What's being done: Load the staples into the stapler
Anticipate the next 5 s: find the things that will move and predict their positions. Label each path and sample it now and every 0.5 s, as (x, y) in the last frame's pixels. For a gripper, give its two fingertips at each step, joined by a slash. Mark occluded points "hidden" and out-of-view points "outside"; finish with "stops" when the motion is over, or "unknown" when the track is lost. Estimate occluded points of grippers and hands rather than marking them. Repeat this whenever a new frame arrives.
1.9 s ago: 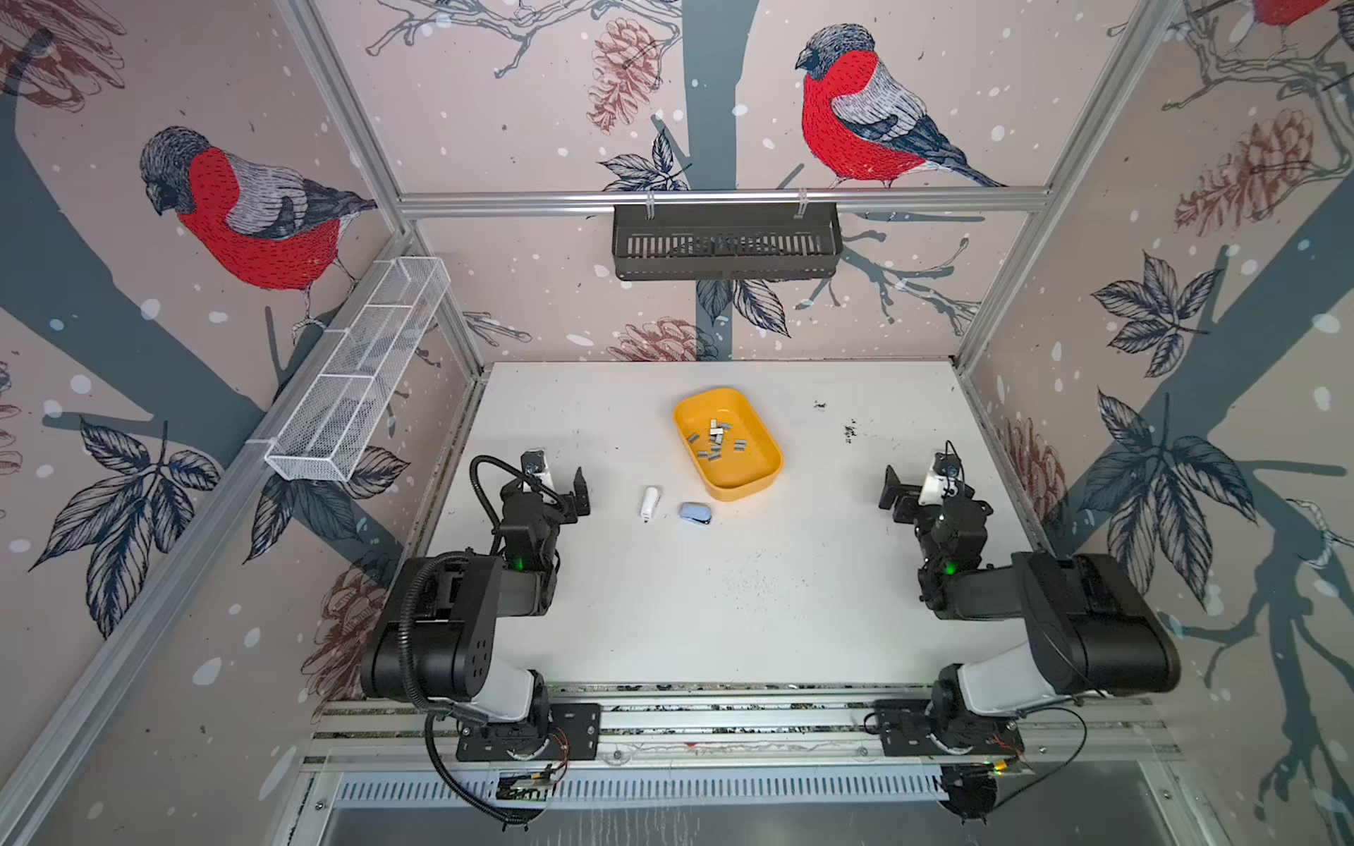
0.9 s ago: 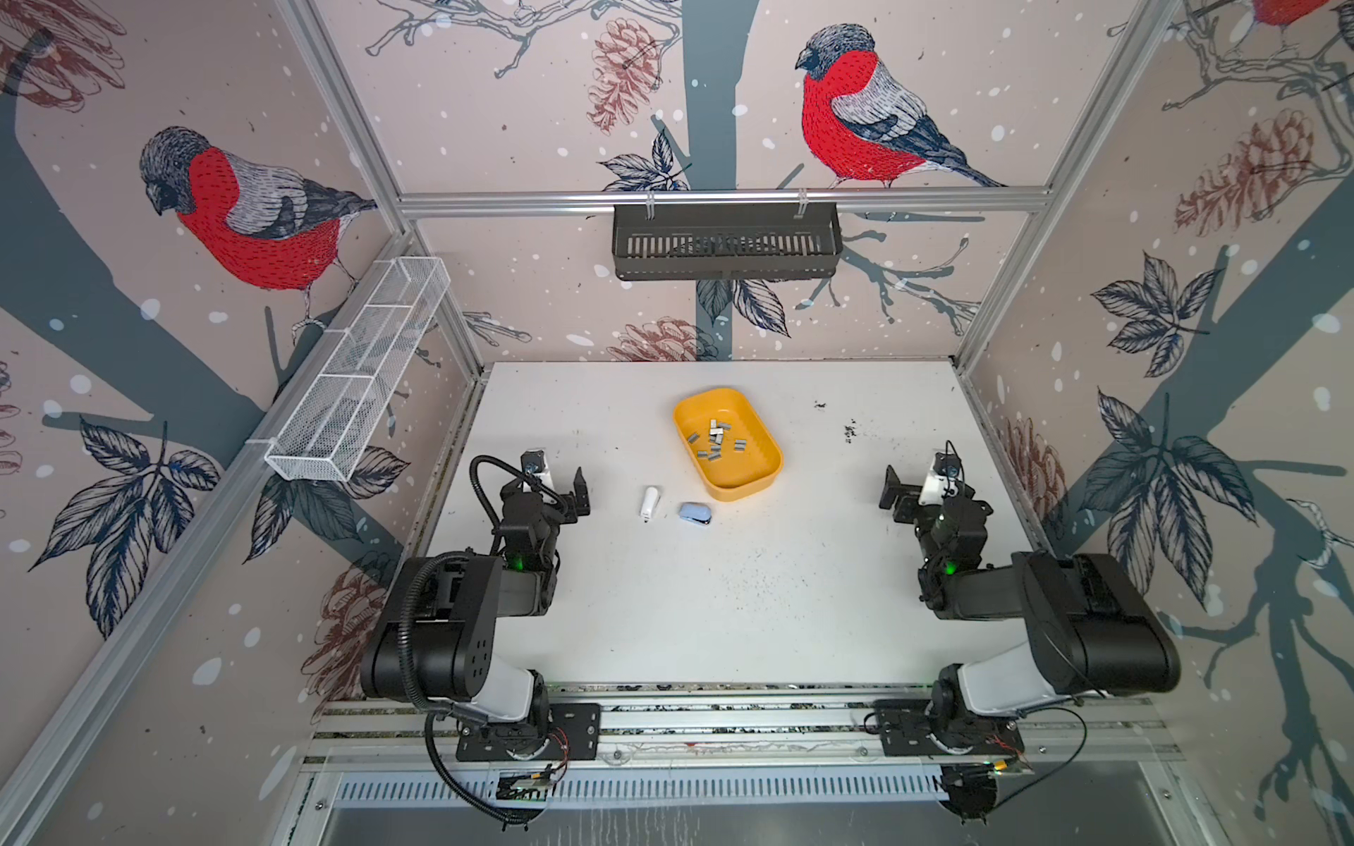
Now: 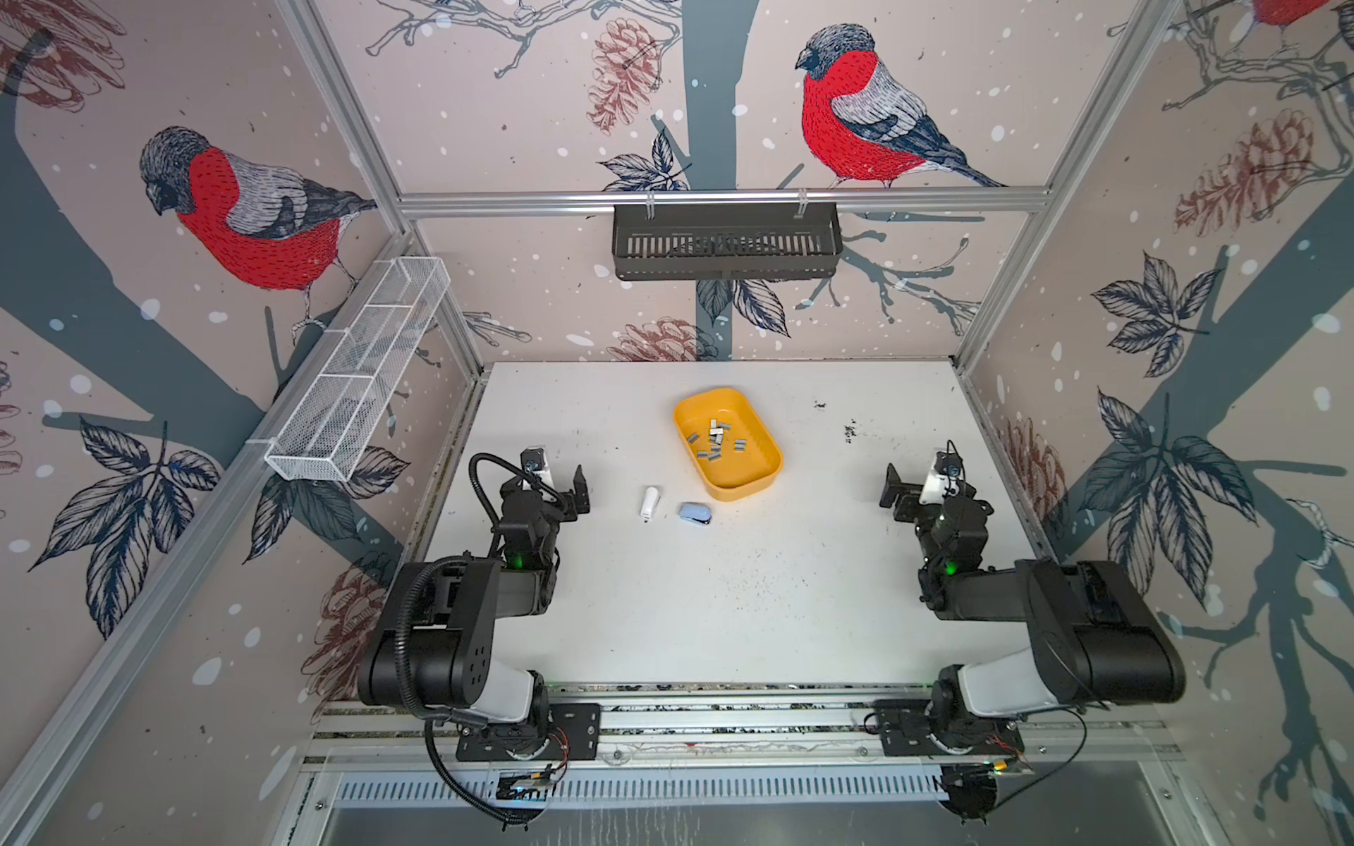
blue mini stapler: (694, 512) (694, 512) (694, 512) hidden hidden hidden hidden hidden hidden (724, 516) (743, 514)
robot's left gripper: (527, 471)/(579, 468) (547, 443)/(600, 443) (641, 452)/(689, 470) (684, 480)/(718, 511) (688, 497)/(714, 532) (689, 498)/(712, 531) (696, 505)/(710, 526) (701, 512)/(709, 525) (705, 513)/(713, 526) (712, 512)/(718, 523) (742, 509)/(748, 520)
robot's right gripper: (890, 467)/(943, 472) (890, 438)/(945, 445) (830, 470)/(876, 470) (807, 516)/(844, 504) stops

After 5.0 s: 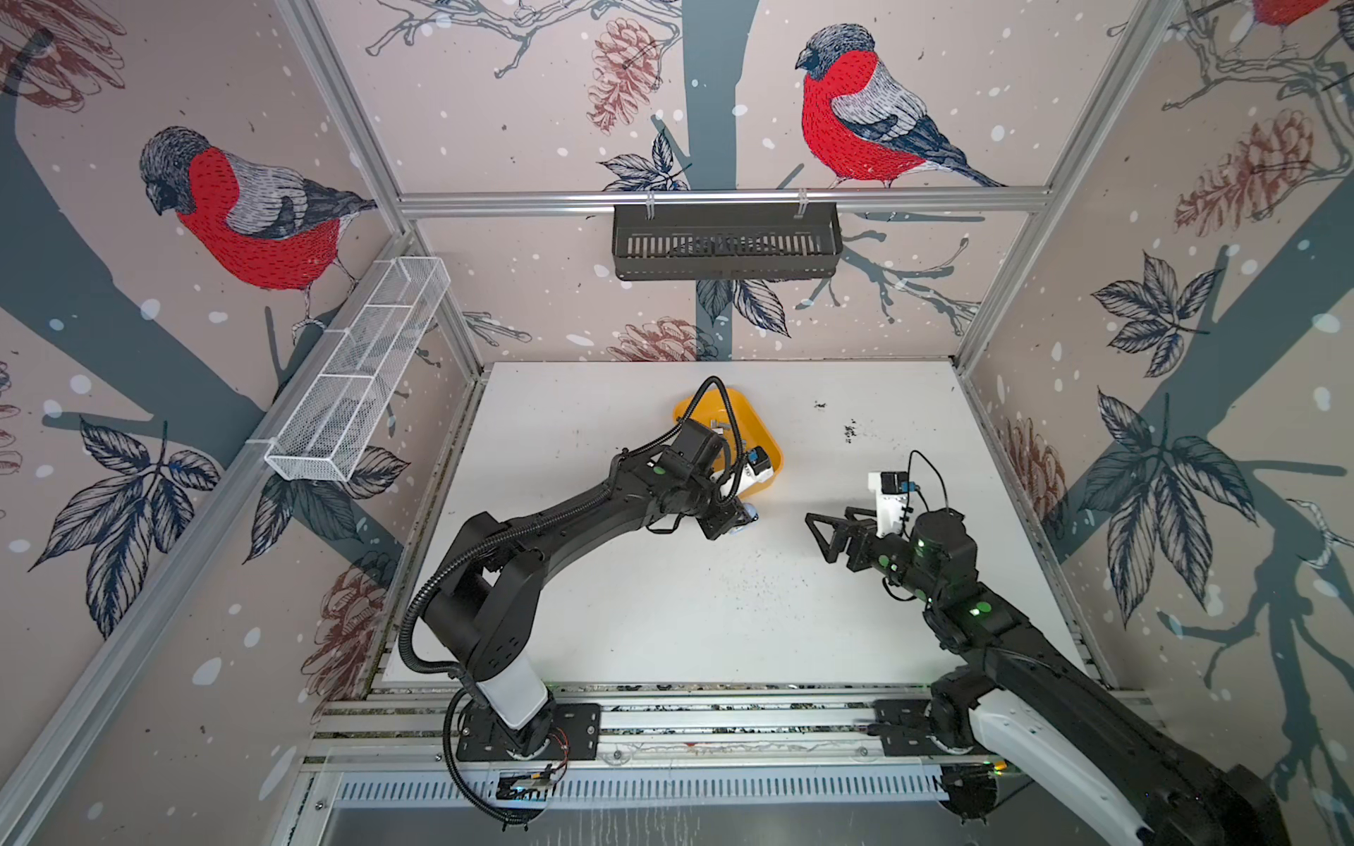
robot's left gripper: (742, 509)/(748, 520) (761, 504)/(768, 516) (764, 504)/(770, 516) (765, 503)/(771, 515) (765, 503)/(771, 515) (764, 495)/(770, 506) stops
robot's right gripper: (807, 517)/(844, 511) (802, 497)/(835, 498) (786, 504)/(817, 509) (782, 507)/(815, 513) (781, 510)/(814, 518) (786, 511)/(821, 519) (790, 494)/(824, 498) (777, 500)/(809, 504) (766, 520)/(800, 522) (770, 522)/(799, 510) (762, 536)/(769, 514)

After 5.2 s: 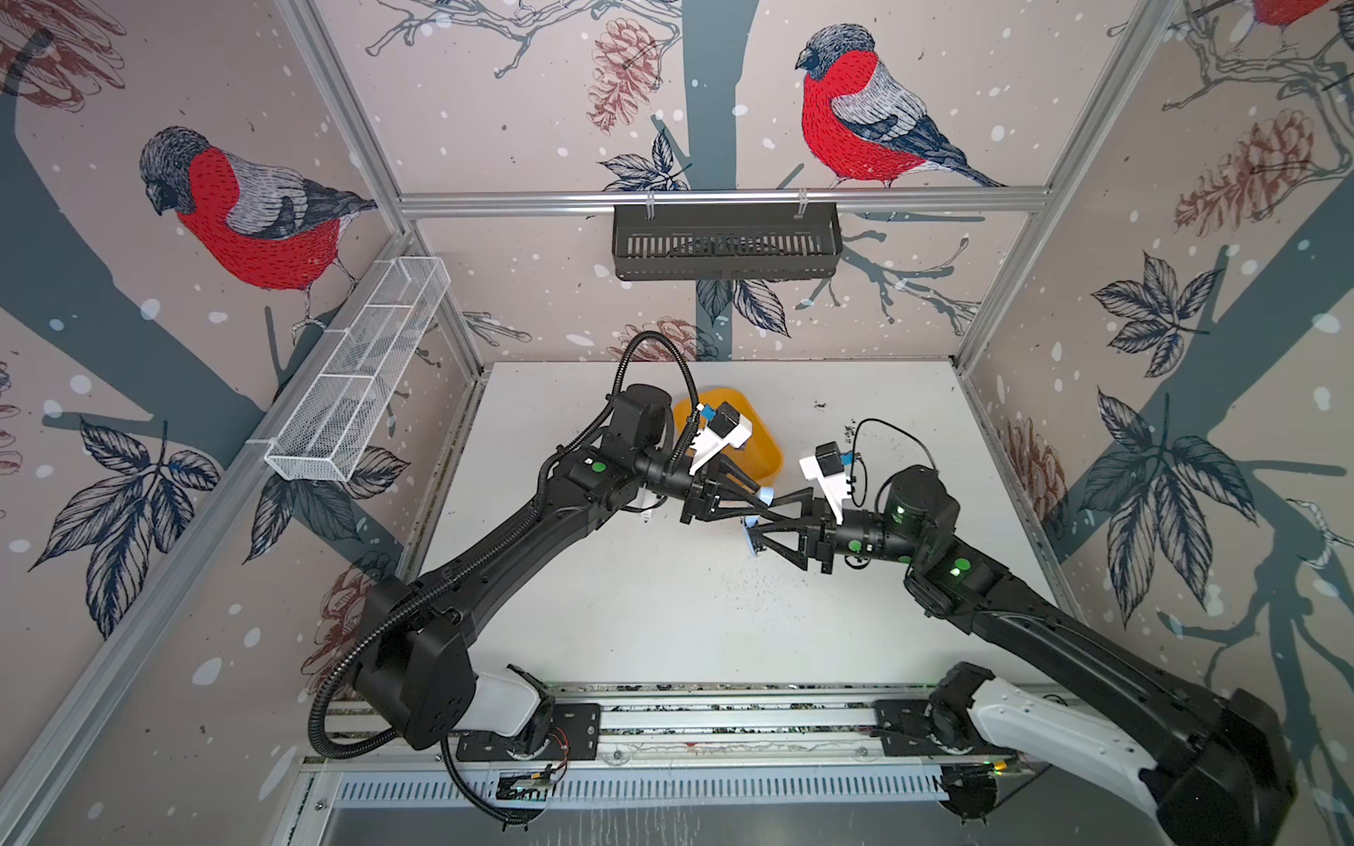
blue mini stapler: (757, 520) (757, 520) (765, 528) (780, 544) (776, 552) stops
robot's left gripper: (765, 497)/(765, 508) (766, 497)/(765, 508) (754, 467)/(761, 514) (694, 487)/(721, 538) (688, 480)/(719, 529) (689, 481)/(720, 529) (690, 481)/(720, 529) (689, 482)/(720, 528) (670, 479)/(711, 511) (637, 482)/(680, 495) (635, 494)/(672, 504)
robot's right gripper: (752, 531)/(757, 510) (743, 523)/(745, 514) (752, 524)/(757, 516) (769, 546)/(778, 540) (768, 554)/(778, 548) (770, 563)/(779, 557) (765, 566)/(778, 558) (761, 559)/(786, 544) (779, 537)/(806, 522) (784, 540)/(823, 515) (787, 545)/(826, 520)

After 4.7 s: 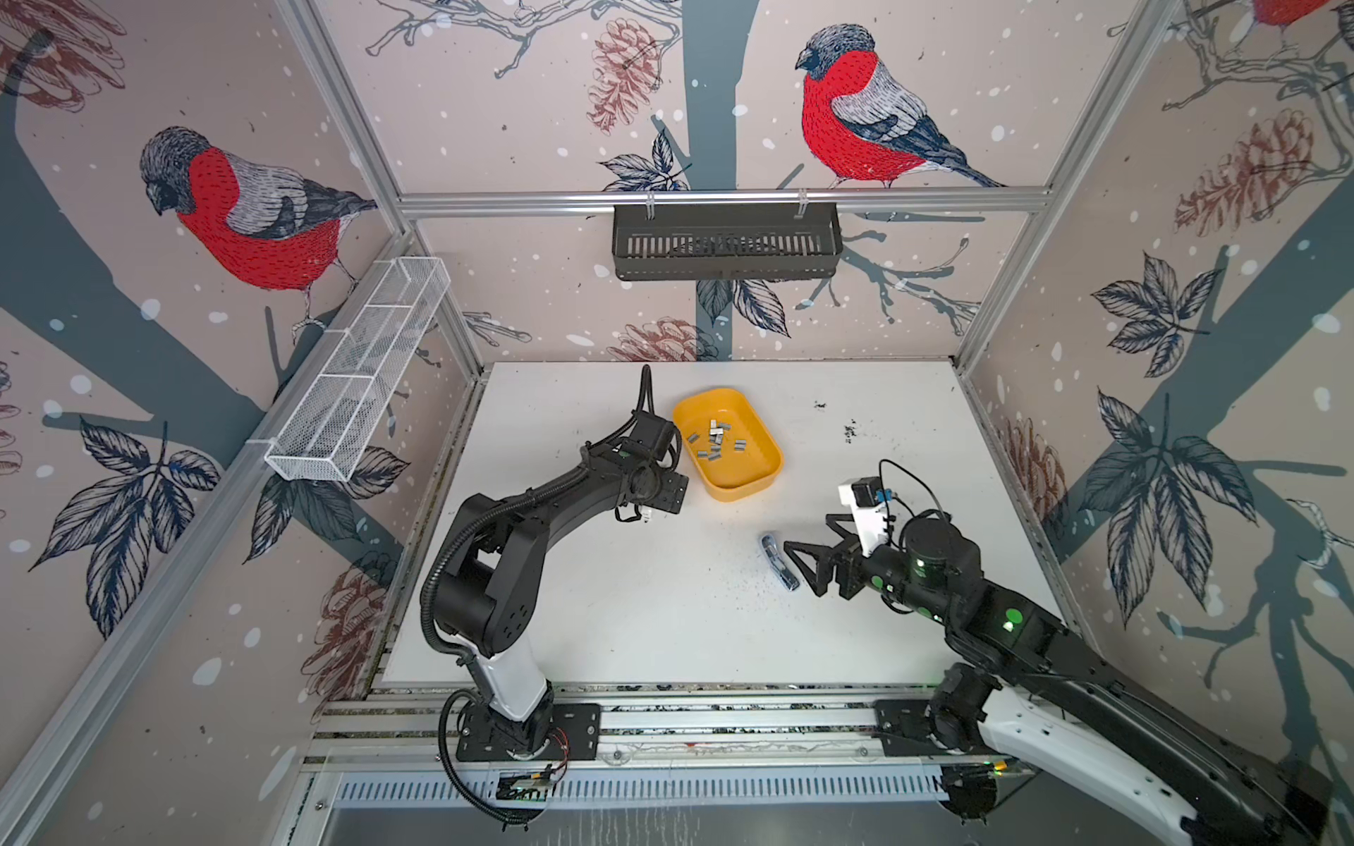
white mini stapler: hidden (650, 501) (650, 501) (648, 501) (647, 501) (675, 496) (730, 518) stops
robot's left gripper: (639, 485)/(678, 496) (638, 496)/(665, 503) (643, 499)/(663, 504) (644, 494)/(662, 498) (648, 495)/(660, 497) (676, 479)/(687, 484) (732, 505)/(739, 514) (739, 510)/(746, 519) (738, 512)/(745, 521) (736, 504)/(743, 513) (736, 499)/(742, 509)
robot's right gripper: (786, 545)/(825, 519) (787, 545)/(826, 521) (788, 544)/(827, 521) (788, 545)/(827, 522) (789, 544)/(827, 522) (788, 528)/(823, 517) (766, 505)/(800, 502) (756, 509)/(791, 506) (755, 515)/(789, 513) (756, 525)/(792, 523) (744, 544)/(780, 537)

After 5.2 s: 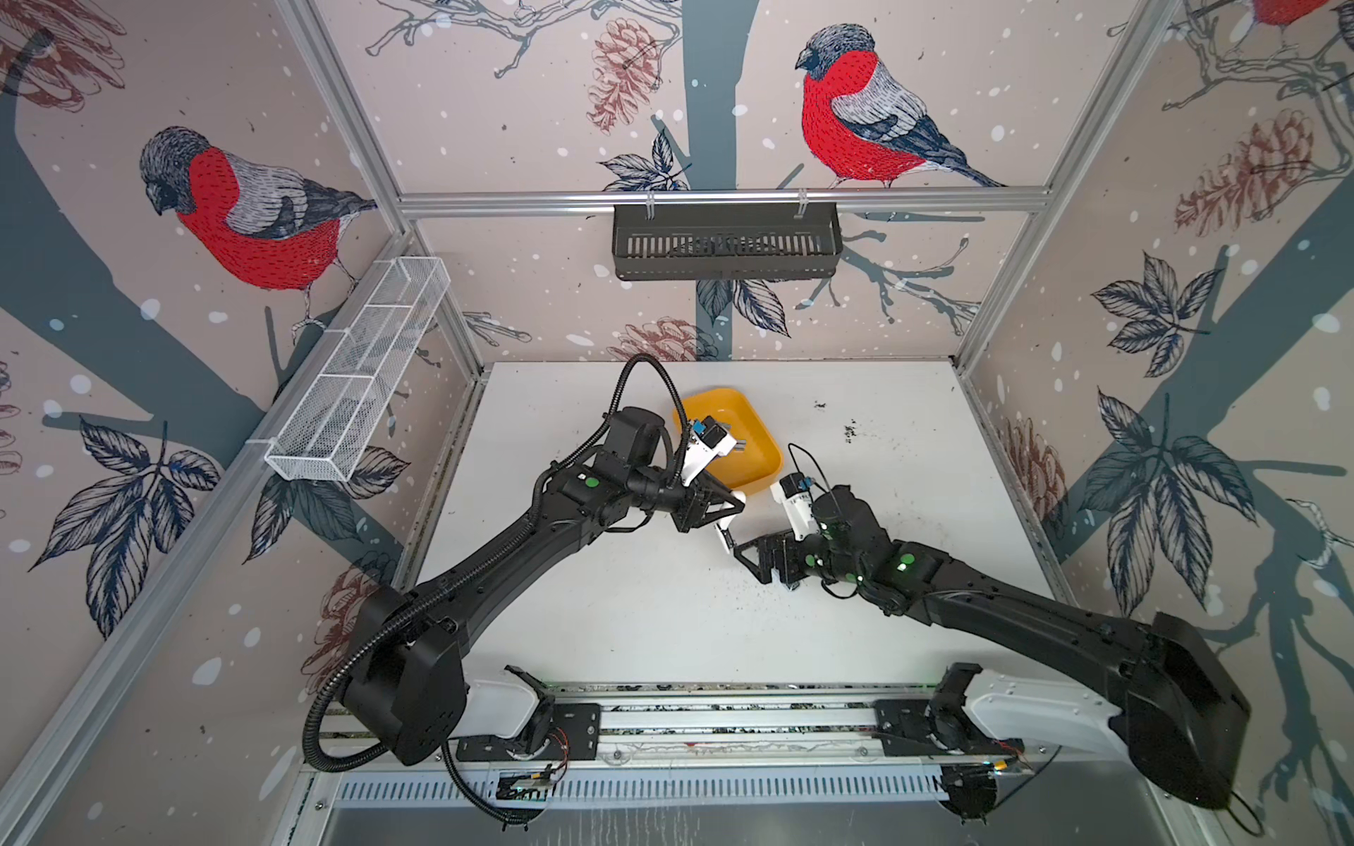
white mini stapler: (730, 525) (730, 529) (732, 541) (732, 542) (732, 543) (738, 544) (736, 555) (723, 566) (713, 567) stops
robot's left gripper: (736, 498)/(742, 507) (742, 504)/(746, 513) (746, 515)/(747, 525) (747, 518)/(747, 527) (746, 518)/(746, 527) (735, 500)/(741, 540) (671, 519)/(700, 564) (658, 504)/(693, 549) stops
robot's right gripper: (735, 551)/(772, 540) (755, 550)/(777, 531) (733, 555)/(741, 532) (726, 542)/(730, 529) (722, 541)/(725, 532) (727, 539)/(731, 531) (732, 553)/(742, 547) (709, 568)/(720, 562) (701, 568)/(712, 563) stops

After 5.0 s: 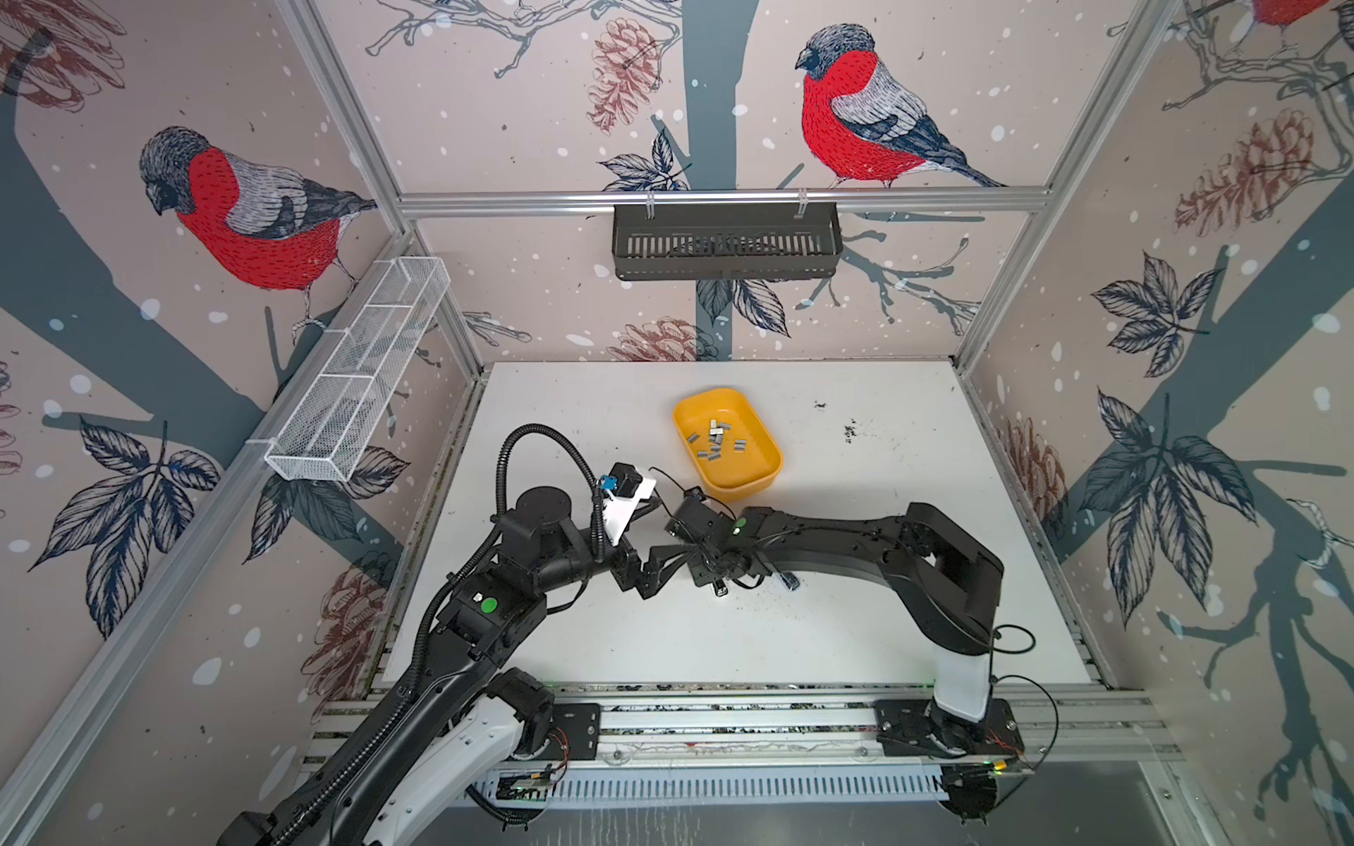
robot's left gripper: (661, 502)/(696, 547) (661, 502)/(696, 547) (664, 504)/(698, 548) (664, 504)/(698, 548) (664, 504)/(698, 548) (665, 505)/(698, 548) (665, 505)/(698, 548) (661, 495)/(700, 529) (681, 447)/(719, 457) (711, 424)/(737, 432) (714, 436)/(733, 441)
robot's right gripper: (698, 562)/(714, 555) (709, 558)/(732, 547) (762, 563)/(788, 551) (764, 558)/(782, 549) (761, 560)/(773, 554) (750, 559)/(761, 554) (746, 555)/(766, 545) (776, 522)/(803, 515) (814, 512)/(847, 504) (820, 524)/(854, 515) (818, 528)/(852, 520)

